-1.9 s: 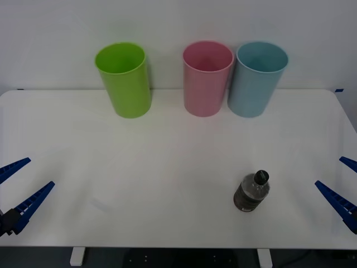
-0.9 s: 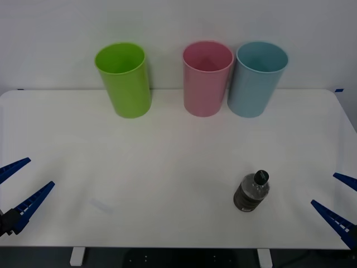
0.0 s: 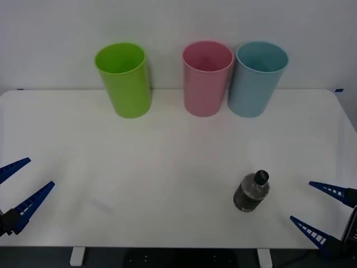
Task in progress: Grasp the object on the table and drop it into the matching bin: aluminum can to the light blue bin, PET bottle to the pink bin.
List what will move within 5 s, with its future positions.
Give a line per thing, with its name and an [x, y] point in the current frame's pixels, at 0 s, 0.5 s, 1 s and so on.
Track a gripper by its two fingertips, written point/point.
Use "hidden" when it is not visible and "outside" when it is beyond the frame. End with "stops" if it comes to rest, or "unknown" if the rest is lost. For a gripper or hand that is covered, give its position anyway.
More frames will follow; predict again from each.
PET bottle with black cap: [251, 192] [251, 192] [251, 192] [251, 192] [252, 191] [254, 188] [258, 181] [263, 173] [269, 161] [276, 139] [280, 111]
robot's right gripper: [294, 216]/[311, 185] [279, 216]/[295, 184] [262, 210]/[279, 180] [249, 204]/[266, 177] [240, 201]/[257, 174] [243, 195]/[253, 178] [246, 186]/[250, 181] [251, 177]/[255, 173] [257, 162]/[261, 158] [263, 143]/[267, 139] [266, 112]/[270, 109]

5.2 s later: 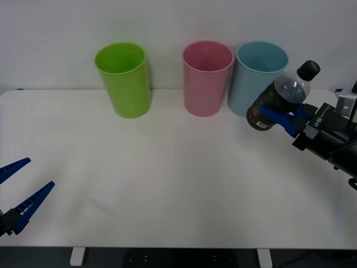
PET bottle with black cap: [281, 98] [266, 71] [251, 47] [236, 33] [221, 25] [216, 24] [212, 45] [206, 76] [205, 83] stops
robot's right gripper: [265, 101]/[269, 97] [251, 75]/[255, 71] [240, 50]/[244, 46] [222, 33]/[227, 30] [209, 26]/[214, 24] [207, 26]/[213, 24] [198, 31]/[219, 20] [196, 38]/[223, 24] [209, 48]/[235, 31] [229, 70]/[254, 50] [252, 99]/[277, 75]

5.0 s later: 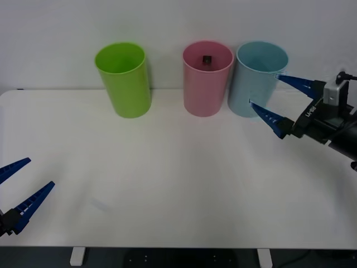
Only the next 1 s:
robot's right gripper: [252, 99]/[277, 75] [272, 132]/[296, 103] [288, 160]/[313, 129]

